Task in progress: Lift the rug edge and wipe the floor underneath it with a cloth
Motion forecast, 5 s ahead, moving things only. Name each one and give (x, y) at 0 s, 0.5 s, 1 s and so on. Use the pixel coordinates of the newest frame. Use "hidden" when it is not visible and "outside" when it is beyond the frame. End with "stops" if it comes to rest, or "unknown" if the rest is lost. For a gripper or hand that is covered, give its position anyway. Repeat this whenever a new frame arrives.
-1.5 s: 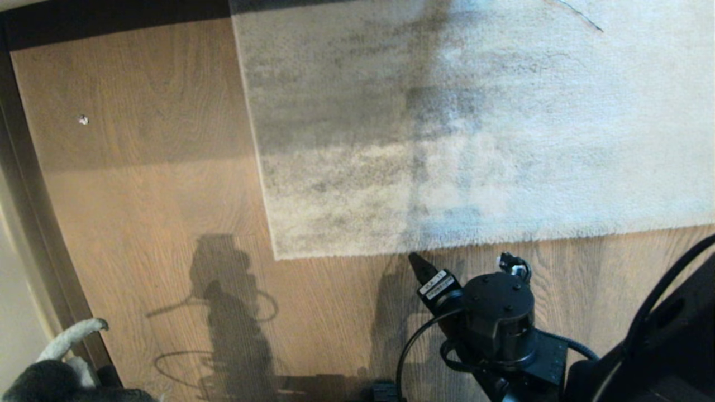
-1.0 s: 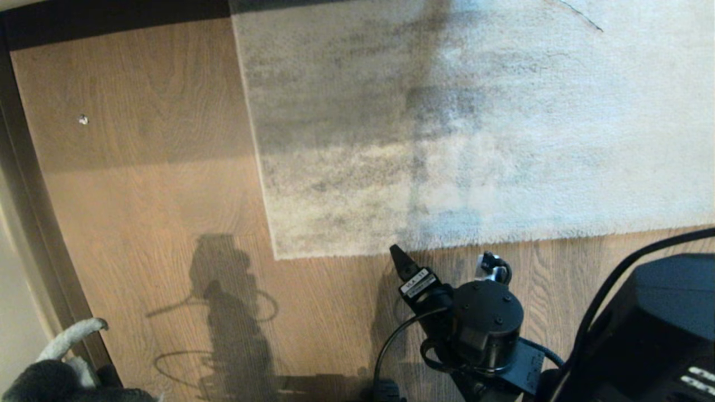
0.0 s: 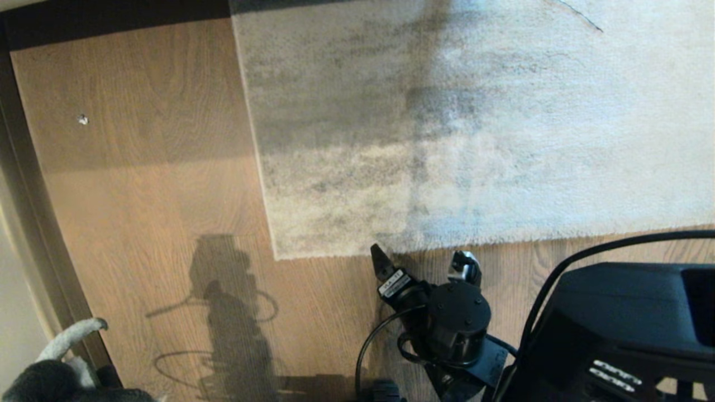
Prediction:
robot's right gripper: (395, 260) (400, 250) (399, 240) (400, 225) (414, 216) (435, 211) (457, 207) (427, 204) (399, 199) (369, 200) (358, 218)

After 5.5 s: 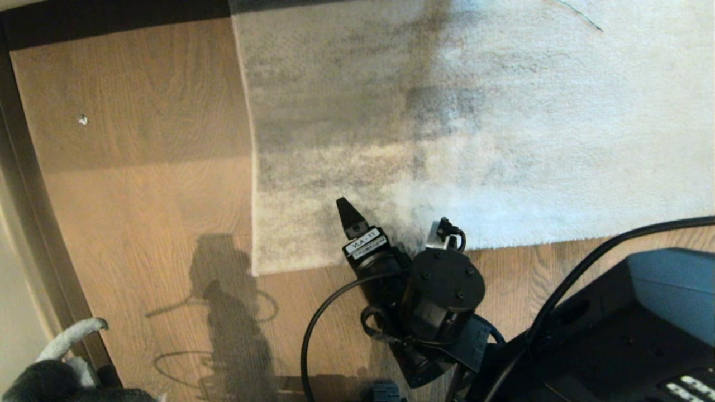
light grey mottled rug: (473, 126) (473, 126) (473, 125) (472, 124) (472, 123) (481, 119) (502, 112) (516, 106) (524, 102) (529, 99) (532, 99)
robot's right gripper: (357, 222) (357, 225) (357, 227) (361, 229) (376, 220) (401, 206) (462, 184) (492, 169) (500, 151) (517, 132) (525, 107)

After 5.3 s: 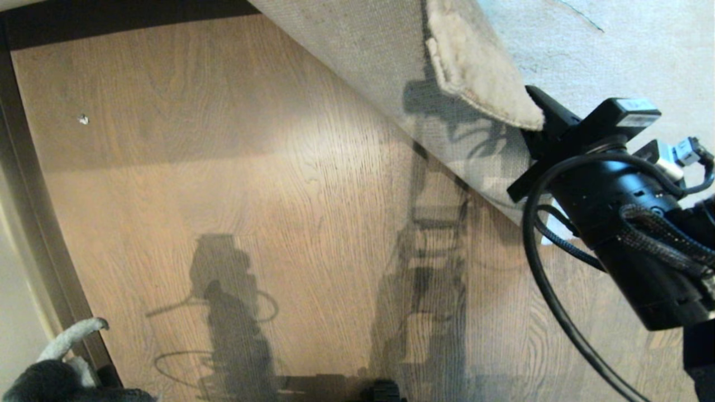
grey and white cloth: (69, 376) (69, 376) (69, 369) (91, 350) (155, 327) (219, 303) (312, 288) (384, 249) (407, 226) (392, 203) (364, 173)
robot's left gripper: outside outside outside outside (76, 389) (165, 333) (287, 307) (377, 264) (407, 243) (389, 197) (355, 157)
robot's right gripper: (524, 107) (514, 108) (501, 107) (485, 101) (489, 82) (507, 73) (507, 70) (511, 70) (514, 67) (523, 60) (527, 57)

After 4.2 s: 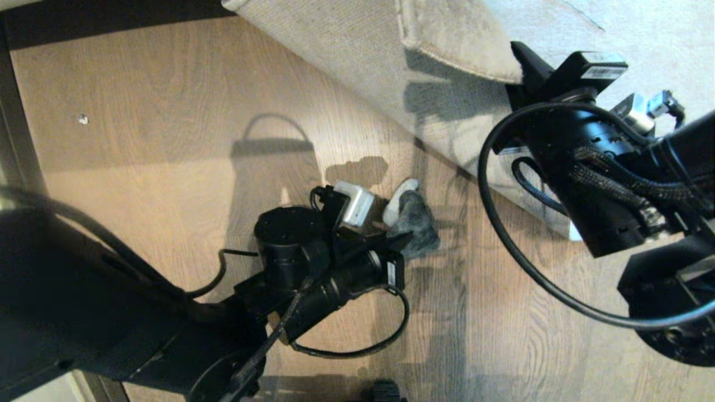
grey and white cloth: (409, 221) (381, 191) (353, 161) (331, 158) (360, 212) (434, 268) (461, 251) (399, 194) (337, 197) (332, 259) (394, 283)
robot's left gripper: (401, 235) (375, 170) (335, 146) (287, 140) (342, 227) (437, 311) (462, 273) (384, 188) (320, 197) (286, 296) (381, 321)
robot's right gripper: (518, 64) (525, 59) (531, 55) (540, 48) (541, 50) (539, 58) (537, 62) (536, 62) (541, 62) (544, 74) (545, 73)

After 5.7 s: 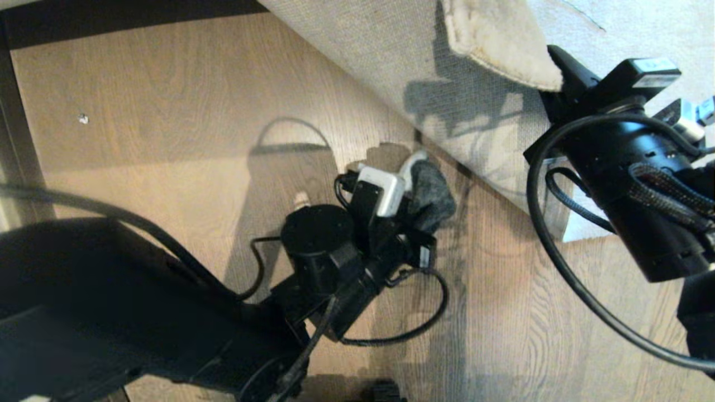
grey and white cloth: (426, 198) (368, 152) (352, 167) (410, 266) (455, 246) (394, 177) (347, 129) (330, 195) (375, 309) (442, 305) (411, 207)
robot's left gripper: (422, 207) (350, 145) (334, 173) (401, 320) (461, 264) (376, 172) (330, 129) (309, 206) (356, 358) (442, 341) (415, 217)
robot's right gripper: (556, 71) (560, 68) (565, 65) (568, 63) (569, 64) (567, 66) (560, 69) (553, 75) (552, 79) (558, 78) (561, 78)

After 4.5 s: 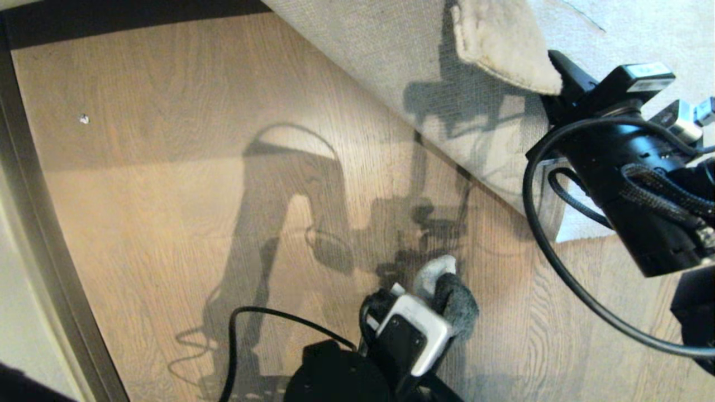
grey and white cloth: (447, 304) (408, 200) (370, 163) (340, 172) (314, 208) (348, 294) (404, 267) (400, 201) (328, 153) (252, 173) (194, 247)
robot's left gripper: (442, 336) (411, 210) (347, 155) (301, 124) (278, 188) (334, 342) (412, 301) (394, 203) (310, 140) (228, 164) (172, 262)
robot's right gripper: (559, 78) (561, 78) (558, 78) (555, 75) (552, 76) (549, 79) (549, 79) (552, 80) (551, 80) (536, 80) (527, 83)

